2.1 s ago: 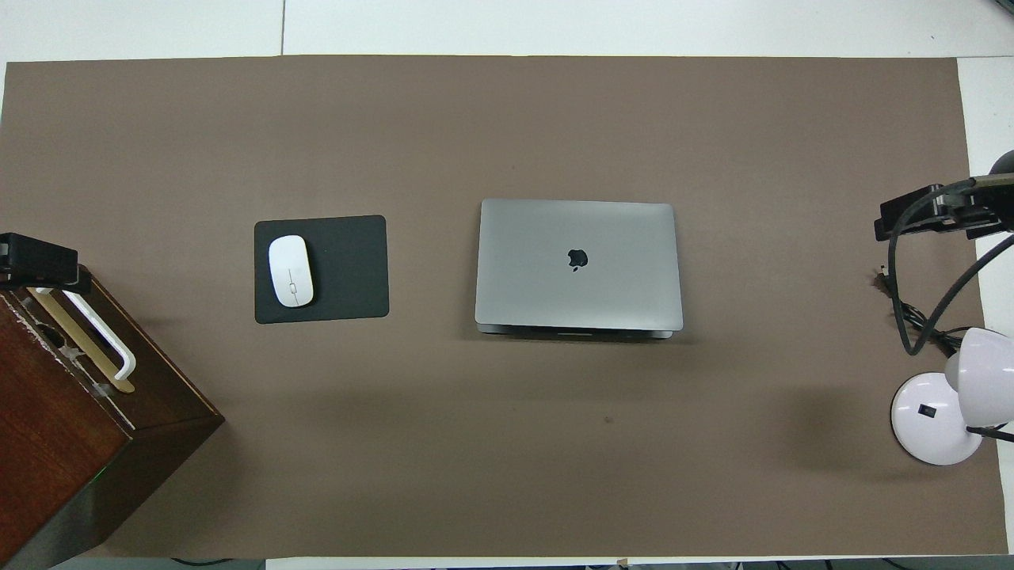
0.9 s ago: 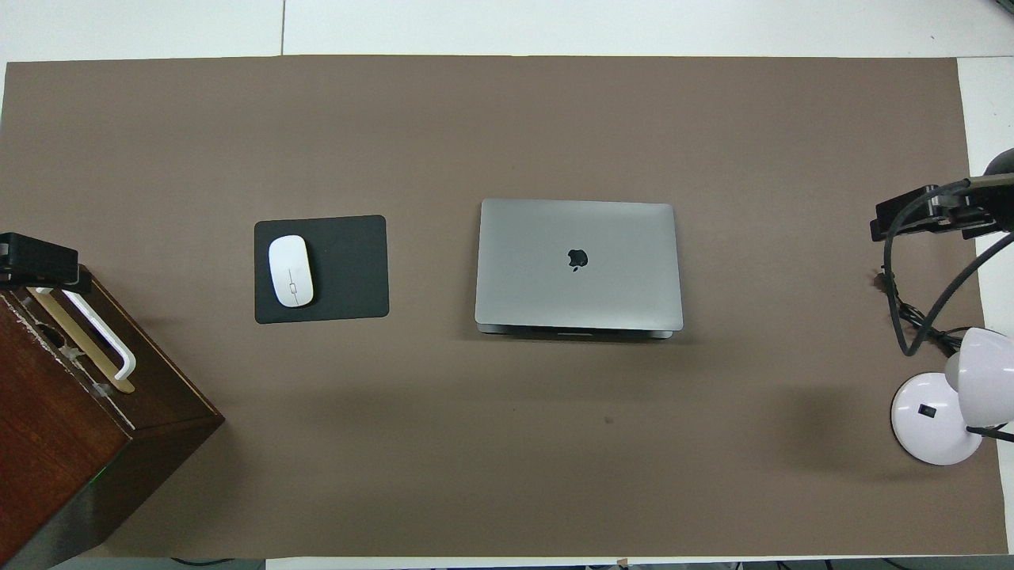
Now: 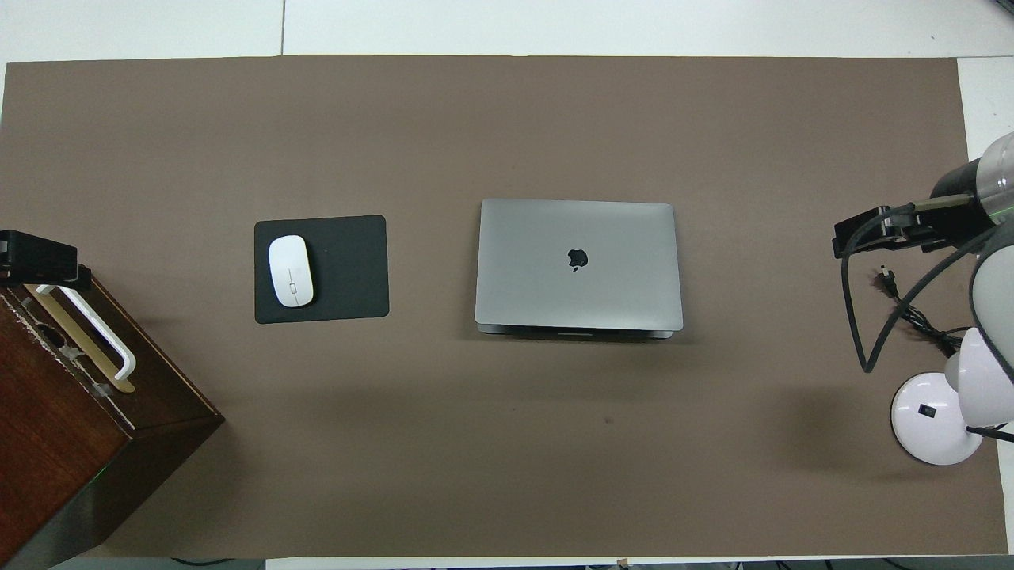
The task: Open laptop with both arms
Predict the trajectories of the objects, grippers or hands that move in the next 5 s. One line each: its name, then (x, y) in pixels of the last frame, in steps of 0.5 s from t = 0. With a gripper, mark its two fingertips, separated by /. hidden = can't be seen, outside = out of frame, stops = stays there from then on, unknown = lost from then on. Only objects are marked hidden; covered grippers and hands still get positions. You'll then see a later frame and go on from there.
robot's right gripper: (920, 242)/(839, 248) (884, 250)/(809, 270) (842, 258)/(774, 288) (766, 300)/(707, 342) (707, 324)/(657, 373) (672, 328)/(631, 379) (657, 325)/(623, 377) stops

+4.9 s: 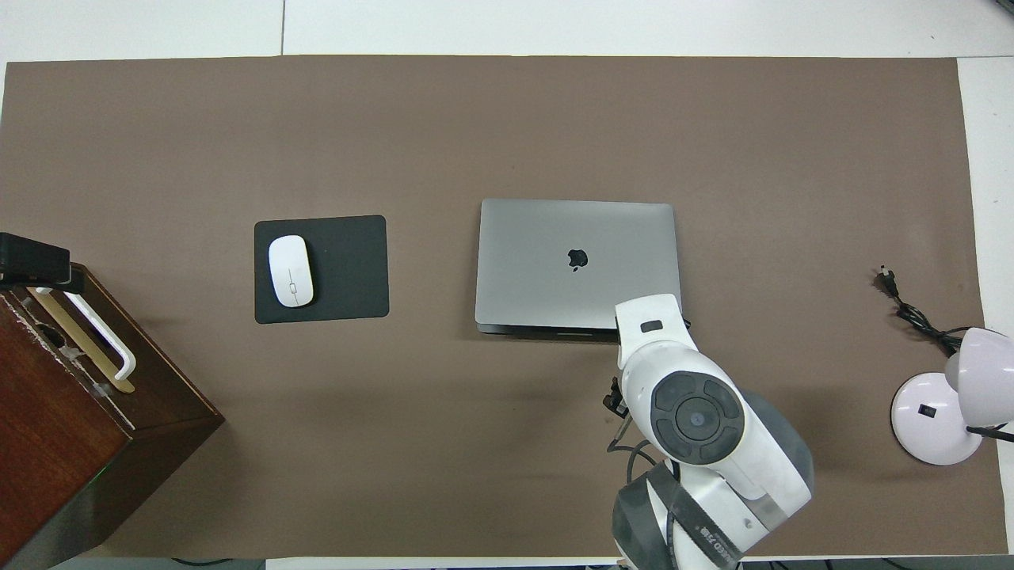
robot's left gripper: (73, 282)/outside (85, 286)/(11, 298) (50, 272)/(49, 273) (100, 238)/(99, 238) (187, 248)/(186, 248) (254, 244)/(254, 244) (299, 249)/(298, 249) (344, 282)/(344, 282) (410, 332)/(409, 332) (463, 355)/(462, 355) (479, 338)/(478, 337)

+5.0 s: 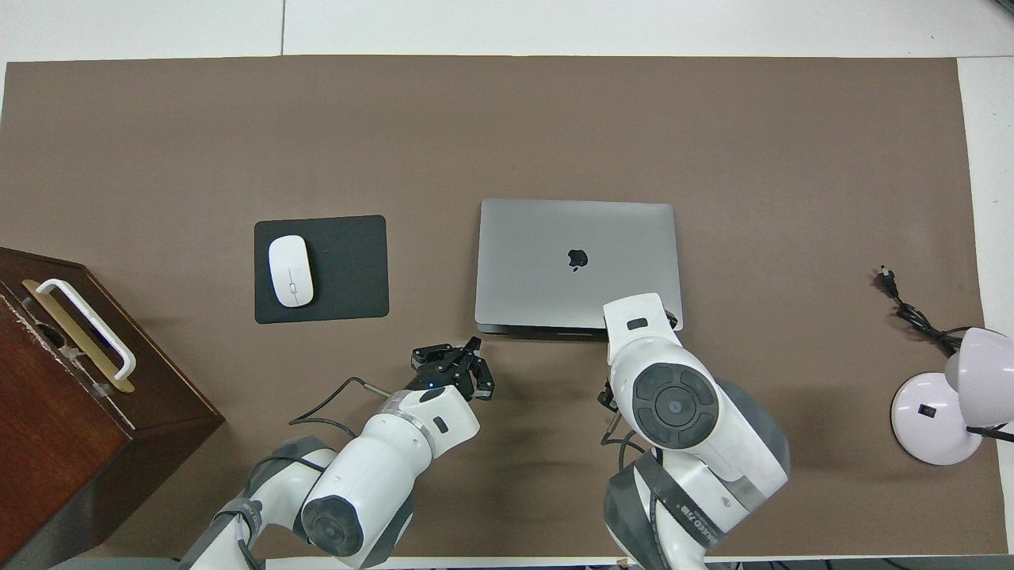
robot's left gripper: (478, 339)/(478, 339) (484, 325)/(483, 325) (489, 318)/(489, 318) stops
robot's right gripper: (646, 325)/(616, 375) (646, 325)/(616, 375) (646, 325)/(616, 375) (644, 323)/(613, 373) (637, 318)/(606, 368) (632, 310)/(601, 359) (630, 298)/(599, 347) (635, 285)/(604, 334) (630, 273)/(602, 324) (634, 255)/(604, 308) (655, 191)/(621, 248)

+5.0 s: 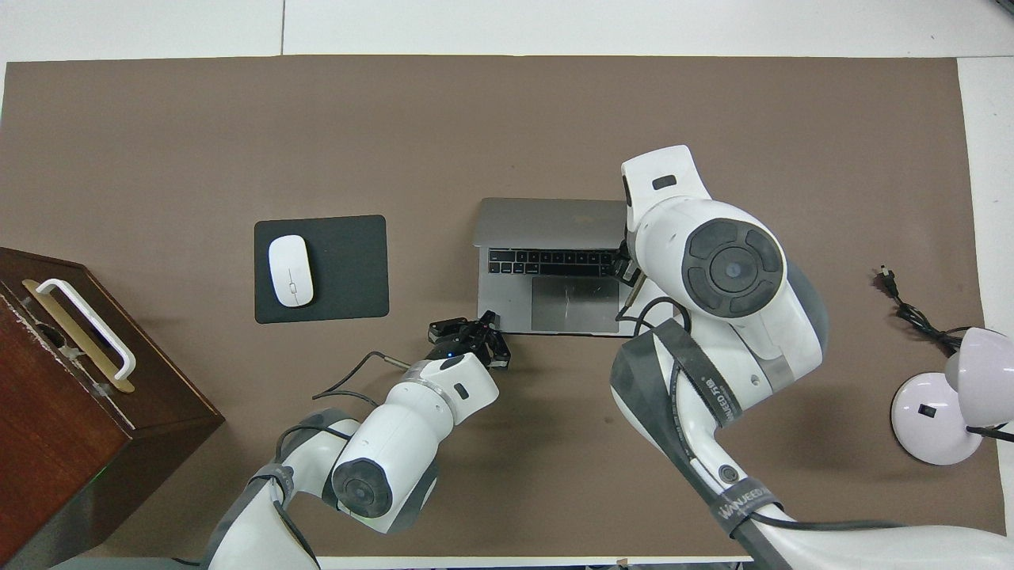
silver laptop: (581, 266) (581, 260) (580, 254) (583, 243) stops
robot's left gripper: (492, 314)/(492, 314) (492, 314)/(492, 314) (492, 314)/(492, 314) (492, 314)/(492, 314) (492, 314)/(492, 314) (492, 314)/(492, 314) (490, 308)/(490, 307) (462, 266)/(461, 266) (413, 206)/(413, 206) (319, 179)/(318, 179) (238, 171)/(235, 171)
robot's right gripper: (656, 189)/(622, 246) (685, 156)/(646, 216) (714, 122)/(670, 181) (715, 103)/(670, 161) (711, 88)/(664, 144) (710, 110)/(662, 163) (745, 163)/(687, 208) (822, 220)/(752, 247) (896, 301)/(814, 310) (892, 296)/(811, 303) (914, 267)/(835, 268)

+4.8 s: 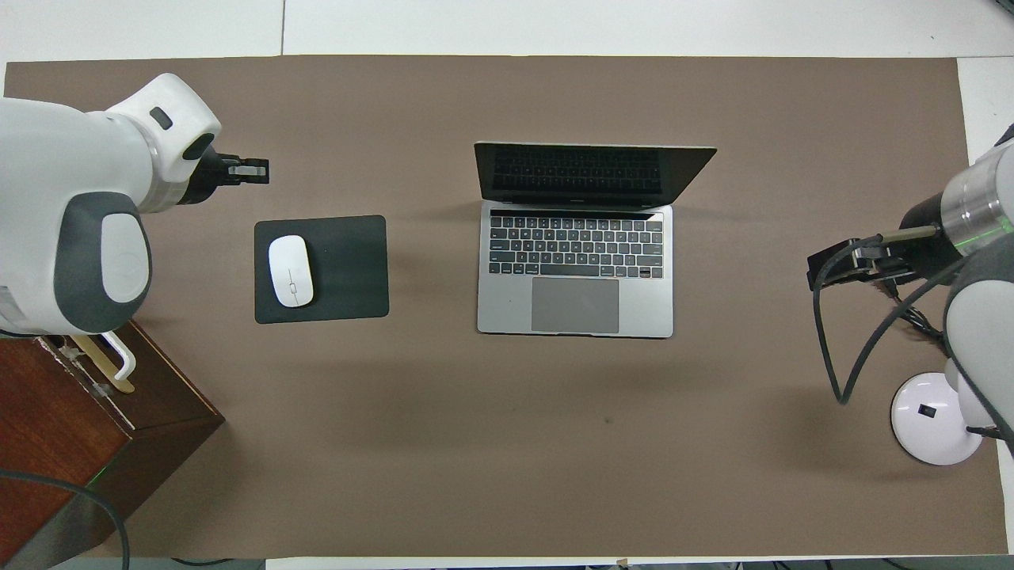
robot's left gripper: (257, 169)/(257, 169) (204, 170)/(164, 170) (135, 210)/(55, 212) (71, 275)/outside (67, 272)/outside (73, 271)/outside (84, 271)/outside stops
robot's right gripper: (896, 274)/(816, 279) (922, 262)/(842, 262) (925, 261)/(841, 253) (951, 265)/(868, 252) (949, 258)/(867, 244) (965, 264)/(881, 250) (966, 265)/(882, 252) (968, 252)/(884, 240) stops

